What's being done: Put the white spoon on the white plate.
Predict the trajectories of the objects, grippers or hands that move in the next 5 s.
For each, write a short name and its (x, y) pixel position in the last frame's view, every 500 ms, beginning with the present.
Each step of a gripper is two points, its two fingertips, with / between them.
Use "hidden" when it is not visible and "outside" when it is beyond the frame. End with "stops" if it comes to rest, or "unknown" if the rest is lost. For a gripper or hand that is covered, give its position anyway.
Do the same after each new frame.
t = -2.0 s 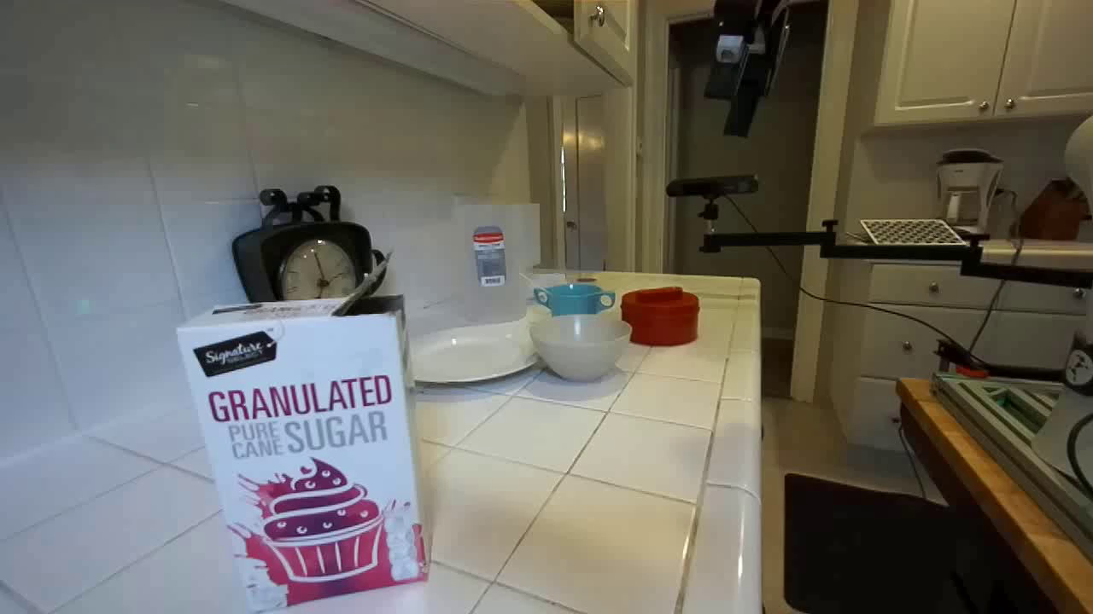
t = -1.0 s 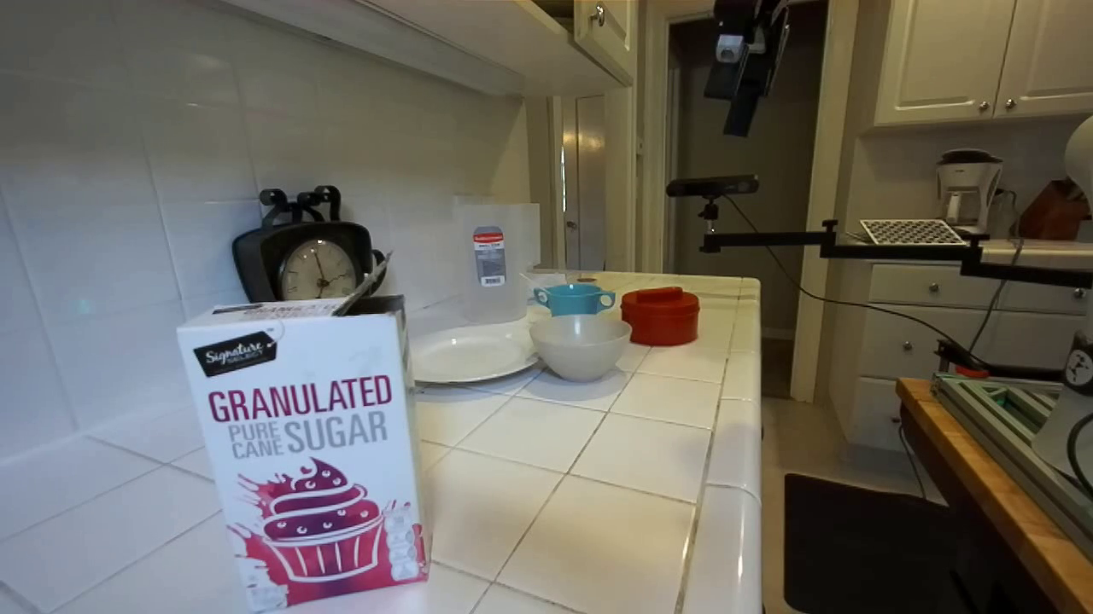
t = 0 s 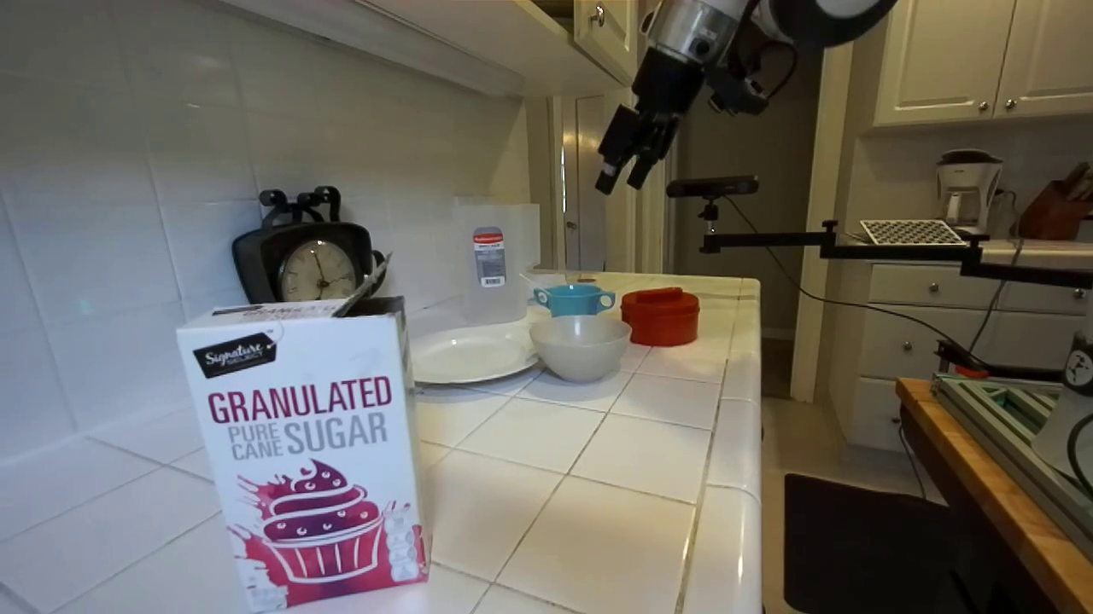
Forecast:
gripper: (630, 183)/(602, 188) (617, 183)/(589, 195) (620, 192)/(584, 200) (614, 213)/(574, 215) (612, 220)/(574, 228) (588, 219)/(553, 234) (577, 244)/(544, 265) (572, 258)/(540, 283) (562, 255)/(529, 281) (553, 254)/(520, 279) (547, 259)/(517, 281)

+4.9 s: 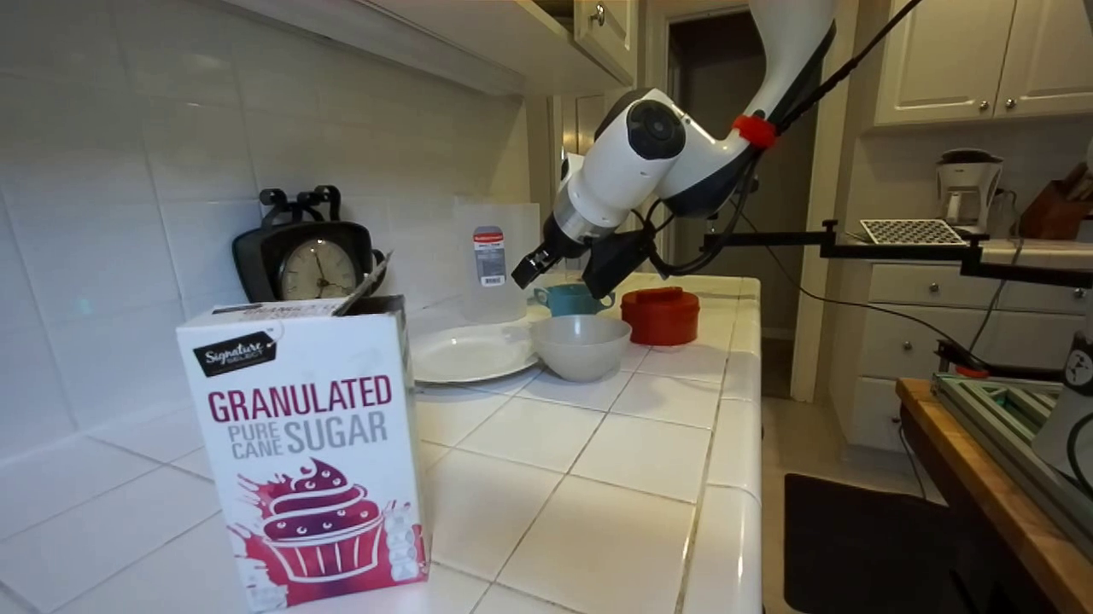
gripper: (548, 258)/(517, 282) (539, 264)/(519, 279) (528, 272)/(526, 273) (528, 273)/(528, 273) (523, 267)/(523, 267) (532, 265)/(522, 273) (549, 253)/(519, 275) (548, 257)/(523, 276) (547, 260)/(524, 278) stops

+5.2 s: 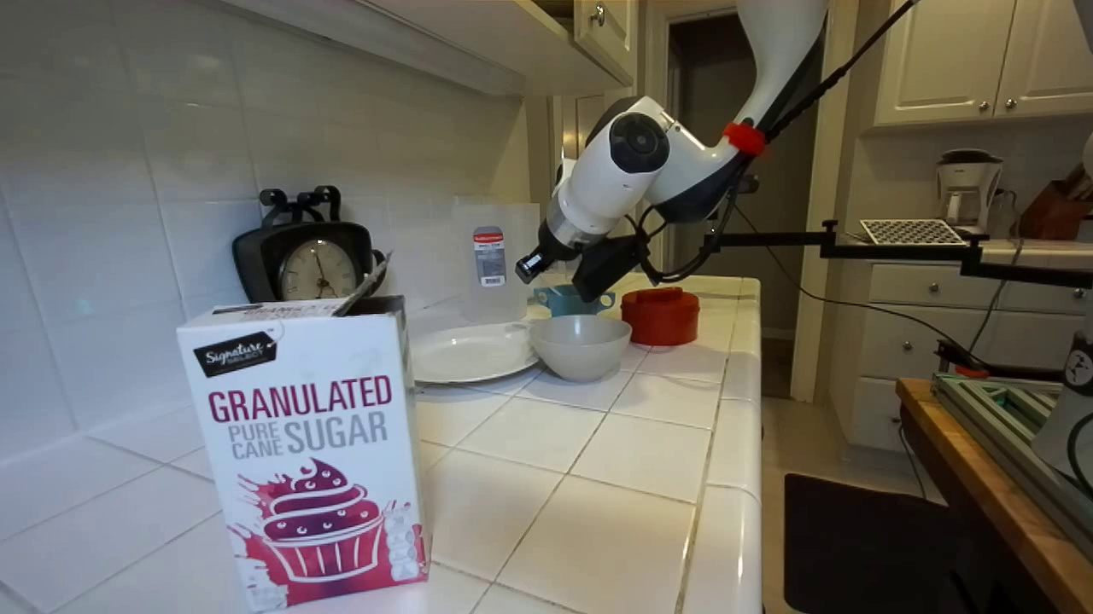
white plastic spoon: (553, 290) (553, 290) (553, 290) (551, 272) (541, 239) (520, 259) (507, 281) (494, 285) (499, 296) (504, 307) (501, 313)
gripper: (540, 263)/(521, 277) (540, 267)/(522, 279) (529, 271)/(528, 272) (523, 253)/(522, 254) (511, 205)/(509, 205) (483, 221)/(482, 222) (469, 243)/(468, 243) (452, 245)/(450, 245) (459, 270)/(458, 271) (456, 277)/(455, 277) (453, 284)/(452, 285)

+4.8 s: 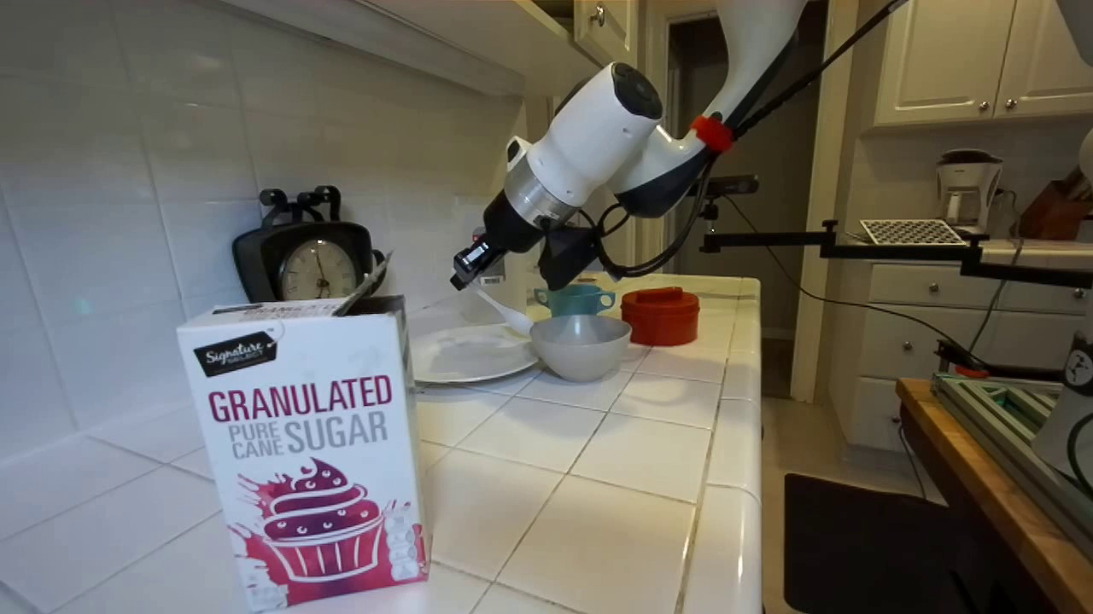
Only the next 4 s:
white plastic spoon: (502, 310) (499, 317) (473, 339) stops
gripper: (454, 282)/(453, 283) (451, 287)/(450, 287) (456, 282)/(440, 292) (473, 281)/(436, 296) (525, 297)/(491, 306) (543, 268)/(506, 267) (571, 240)/(535, 238) (600, 211)/(571, 206) (601, 211)/(573, 206)

